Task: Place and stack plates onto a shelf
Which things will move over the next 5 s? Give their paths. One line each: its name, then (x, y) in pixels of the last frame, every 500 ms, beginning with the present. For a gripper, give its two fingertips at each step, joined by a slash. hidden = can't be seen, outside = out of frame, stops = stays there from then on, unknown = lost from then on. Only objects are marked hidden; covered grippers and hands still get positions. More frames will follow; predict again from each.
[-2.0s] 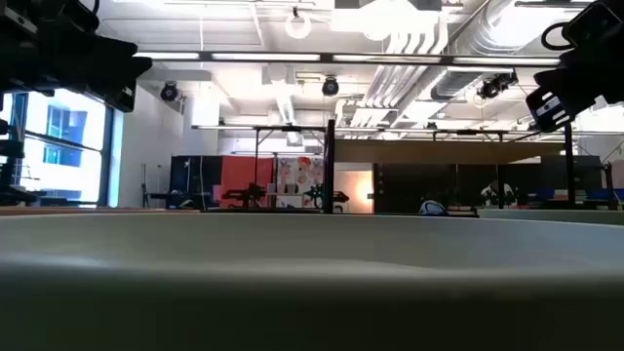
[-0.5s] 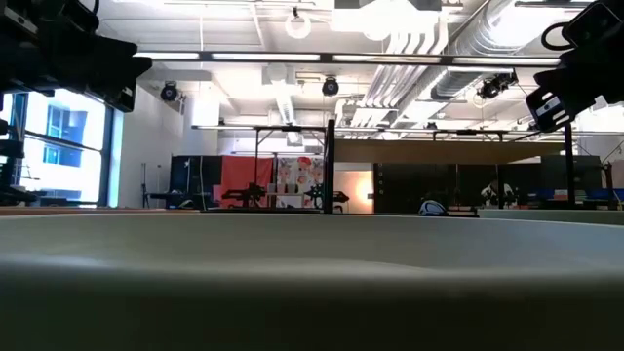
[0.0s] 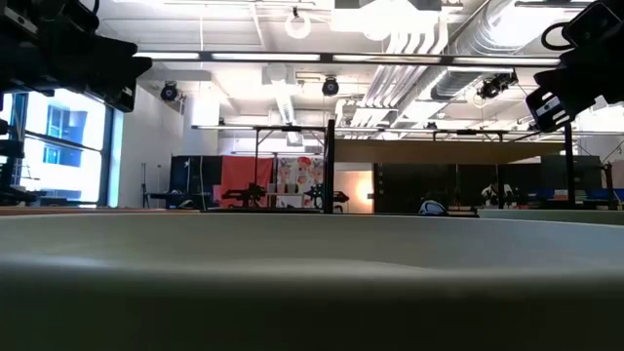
robot's right gripper: (560, 64)/(539, 79) (560, 64)/(539, 79) (560, 64)/(539, 79) (560, 64)/(539, 79) (528, 53)/(515, 70) outside/(512, 3) outside outside outside/(425, 13) (444, 93)/(456, 104) (485, 171)/(500, 173)

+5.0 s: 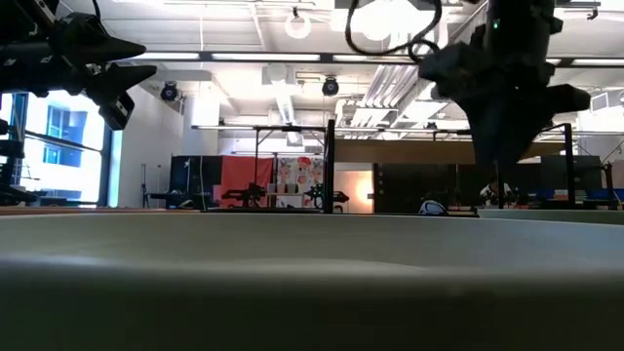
light green plate: (581, 230) (581, 230) (581, 230) (586, 225) (551, 188) (509, 115) (455, 85) (438, 89) (459, 112) (478, 129) (481, 131)
robot's left gripper: (154, 68)/(144, 51) (157, 71)/(149, 55) (157, 71)/(149, 55) (157, 71)/(149, 55) (157, 71)/(149, 55) (158, 71)/(150, 56) (158, 75)/(150, 59) (160, 82)/(154, 67) stops
robot's right gripper: (485, 171)/(500, 173) (500, 205)/(514, 204) (517, 233)/(531, 229) (536, 232)/(538, 231) (488, 165)/(488, 165) (443, 83)/(443, 83) (409, 56)/(409, 56) (411, 79)/(411, 79) (448, 113)/(448, 113) (456, 131)/(456, 131) (457, 133)/(457, 133)

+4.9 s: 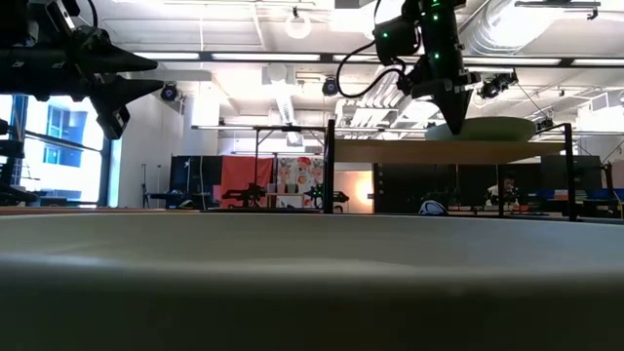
robot's left gripper: (162, 82)/(156, 67) (162, 82)/(156, 67) (161, 82)/(156, 66) (157, 68)/(152, 52) (172, 47)/(168, 34) (218, 82)/(216, 78) (231, 152)/(229, 153) (245, 180)/(243, 182) (243, 207)/(241, 211) (238, 220)/(236, 225) (239, 222)/(238, 223)
robot's right gripper: (457, 133)/(457, 133) (456, 134)/(456, 134) (453, 135)/(459, 133) (452, 127)/(459, 126) (410, 73)/(419, 76) (395, 34)/(403, 40) stops

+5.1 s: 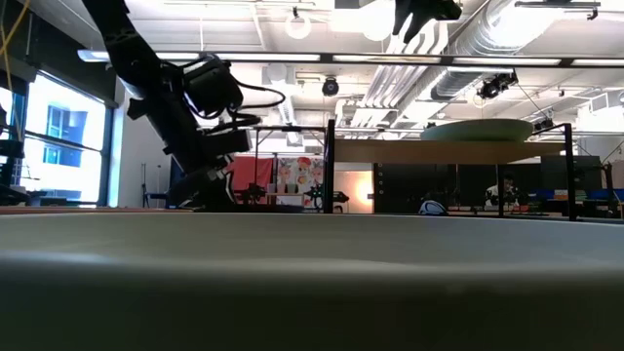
black plate: (251, 214) (247, 166) (253, 104) (280, 57) (297, 46) (302, 35) (301, 37) (300, 37) (299, 40) (318, 65) (343, 74)
robot's left gripper: (240, 219)/(240, 219) (241, 170)/(241, 170) (236, 91)/(236, 91) (251, 43)/(251, 43) (259, 54)/(259, 54) (265, 38)/(265, 38) (265, 40)/(264, 41) (265, 40)/(264, 41) (265, 41)/(259, 46) (261, 21)/(253, 28) (258, 41)/(254, 46)
robot's right gripper: (397, 37)/(405, 42) (395, 35)/(403, 41) (383, 20)/(393, 28) (369, 17)/(379, 25) (358, 33)/(370, 39) (356, 49)/(368, 54) (361, 50)/(362, 50) (362, 49)/(362, 49) (362, 48)/(362, 48) (376, 56)/(376, 56) (379, 74)/(379, 74)

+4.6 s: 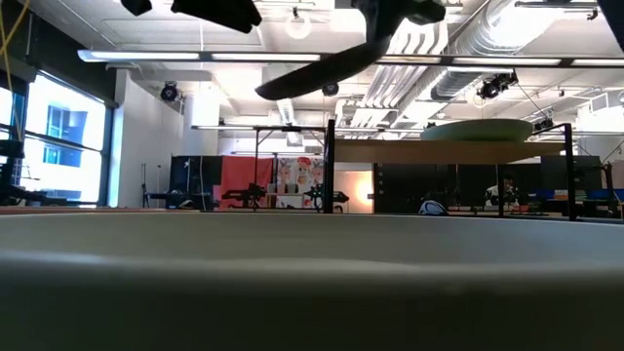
black plate: (323, 71) (348, 75) (373, 78) (416, 84) (456, 92) (472, 100) (476, 107) (479, 114) (478, 122) stops
robot's left gripper: (260, 21)/(253, 28) (255, 49)/(251, 55) (249, 75)/(248, 80) (247, 79)/(247, 85) (248, 79)/(247, 85) (250, 80)/(249, 85) (250, 80)/(249, 85) (250, 80)/(249, 85) (250, 80)/(249, 84) (249, 80)/(250, 84) (235, 94)/(235, 97)
robot's right gripper: (374, 58)/(374, 58) (381, 78)/(381, 78) (401, 74)/(401, 74) (456, 74)/(456, 74) (503, 82)/(503, 82) (517, 96)/(517, 96) (520, 104)/(520, 104) (516, 103)/(525, 105) (515, 86)/(526, 89) (468, 82)/(477, 88) (431, 77)/(442, 85)

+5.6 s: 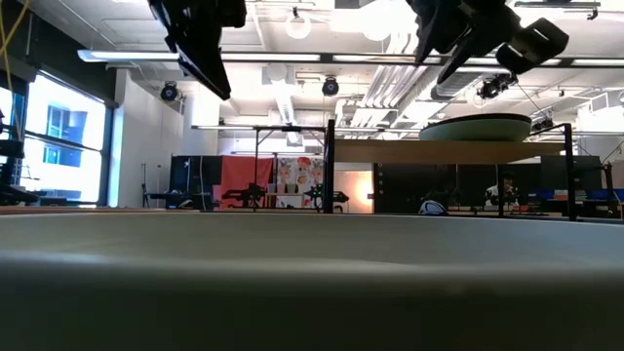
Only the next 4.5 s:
white plate: (317, 288) (317, 288) (317, 288) (317, 288) (317, 288) (317, 280) (322, 265) (383, 160) (396, 63) (411, 47)
robot's right gripper: (419, 69)/(435, 81) (420, 142)/(438, 156) (426, 180)/(439, 192) (431, 173)/(443, 184) (429, 201)/(441, 211) (434, 239)/(446, 247) (442, 244)/(443, 244) (441, 149)/(441, 149) (444, 74)/(444, 74) (451, 55)/(451, 55)

